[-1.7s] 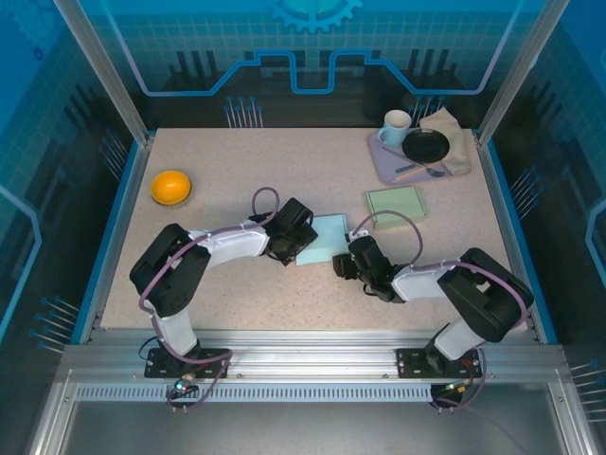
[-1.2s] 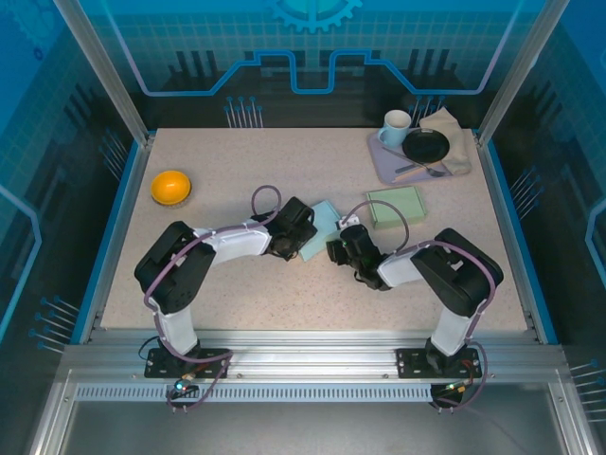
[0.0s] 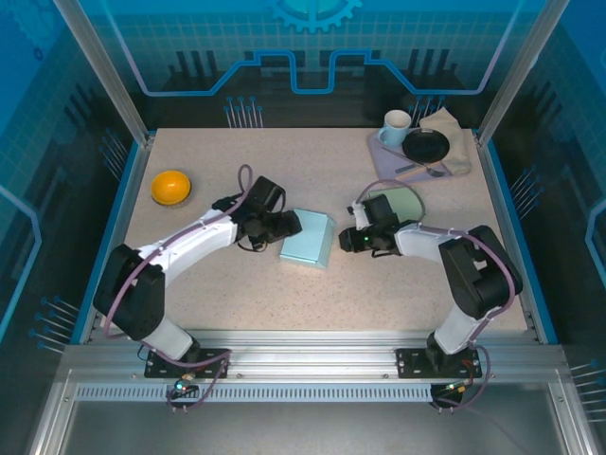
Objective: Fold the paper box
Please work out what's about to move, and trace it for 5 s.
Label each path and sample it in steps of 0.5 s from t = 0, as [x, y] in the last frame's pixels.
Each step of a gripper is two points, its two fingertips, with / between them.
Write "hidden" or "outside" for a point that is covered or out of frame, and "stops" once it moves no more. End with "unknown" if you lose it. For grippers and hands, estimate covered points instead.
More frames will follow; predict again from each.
light blue paper box: [308, 238] [308, 239] [308, 238] [311, 234] [316, 233] [319, 239] [319, 242] stops
robot's left gripper: [270, 240]/[295, 230] [279, 227]/[299, 225] [291, 226]/[308, 223] [301, 224]/[318, 219] [305, 222]/[322, 216] [302, 231]/[323, 224] [286, 247]/[306, 240] [294, 257]/[313, 249] [295, 257]/[314, 247] [294, 258]/[314, 249] [278, 250]/[301, 242]
robot's right gripper: [342, 241]/[351, 239] [343, 226]/[343, 226] [334, 231]/[334, 231] [331, 228]/[331, 228] [337, 223]/[337, 223] [346, 236]/[346, 236] [356, 257]/[356, 257] [335, 272]/[335, 272] [325, 272]/[325, 272] [329, 273]/[329, 273] [361, 262]/[362, 262]

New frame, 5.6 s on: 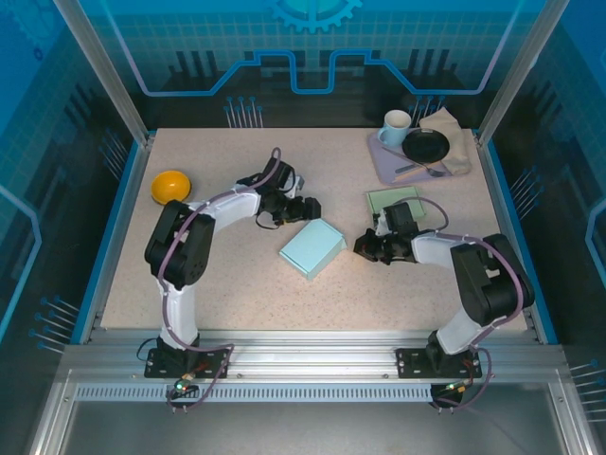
light blue paper box: [313, 248] [314, 247] [315, 245] [318, 245] [326, 254] [334, 264] stops
robot's left gripper: [296, 220]/[318, 216] [307, 226]/[328, 223] [312, 226]/[330, 223] [322, 221]/[337, 220] [316, 235]/[332, 233] [313, 251]/[331, 247] [313, 251]/[331, 247] [315, 250]/[332, 247] [321, 251]/[339, 247] [323, 250]/[342, 245] [314, 239]/[334, 234]
robot's right gripper: [354, 250]/[354, 250] [345, 248]/[345, 248] [344, 245]/[344, 245] [342, 243]/[342, 243] [349, 245]/[349, 245] [354, 240]/[354, 240] [360, 239]/[360, 239] [355, 244]/[355, 244] [353, 244]/[353, 244] [360, 245]/[360, 245] [377, 252]/[378, 252]

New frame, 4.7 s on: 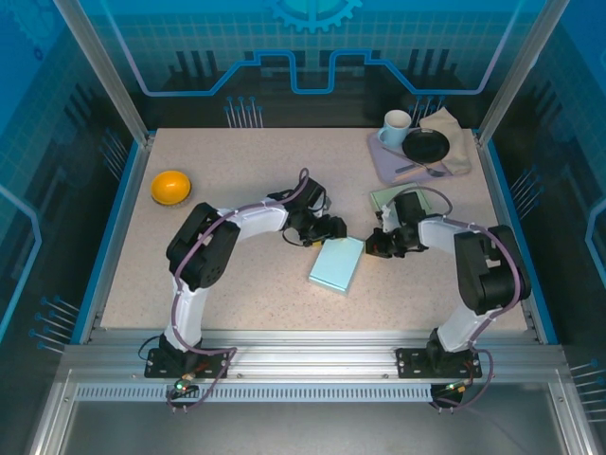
light blue paper box: [337, 264] [337, 264] [338, 263] [337, 263] [332, 260] [324, 255] [322, 254] [324, 250] [324, 232] [321, 214] [321, 214]
robot's left gripper: [324, 243]/[343, 238] [307, 246]/[327, 241] [314, 267]/[334, 263] [310, 273]/[331, 269] [308, 272]/[328, 264] [272, 247]/[295, 236] [282, 274]/[305, 264] [294, 270]/[311, 259] [294, 230]/[308, 221] [292, 213]/[310, 204] [250, 192]/[277, 182]
robot's right gripper: [366, 251]/[366, 251] [380, 261]/[380, 261] [361, 293]/[361, 293] [346, 289]/[346, 289] [342, 289]/[342, 289] [358, 281]/[370, 284] [349, 233]/[367, 227] [334, 238]/[349, 232] [337, 223]/[347, 222] [334, 209]/[348, 210] [354, 199]/[374, 197]

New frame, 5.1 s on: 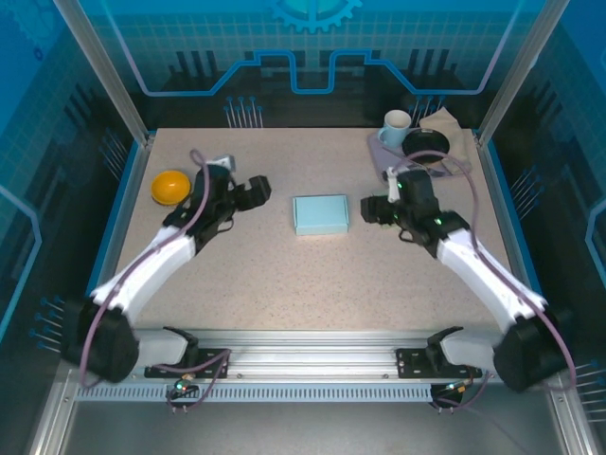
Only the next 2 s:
robot's left gripper: [233, 192]/[263, 184] [190, 237]/[223, 231] [192, 233]/[225, 231] [195, 218]/[227, 216] [196, 214]/[227, 213]
robot's right gripper: [367, 203]/[392, 200] [407, 244]/[443, 244] [419, 238]/[453, 245] [424, 221]/[456, 229] [398, 221]/[430, 219]

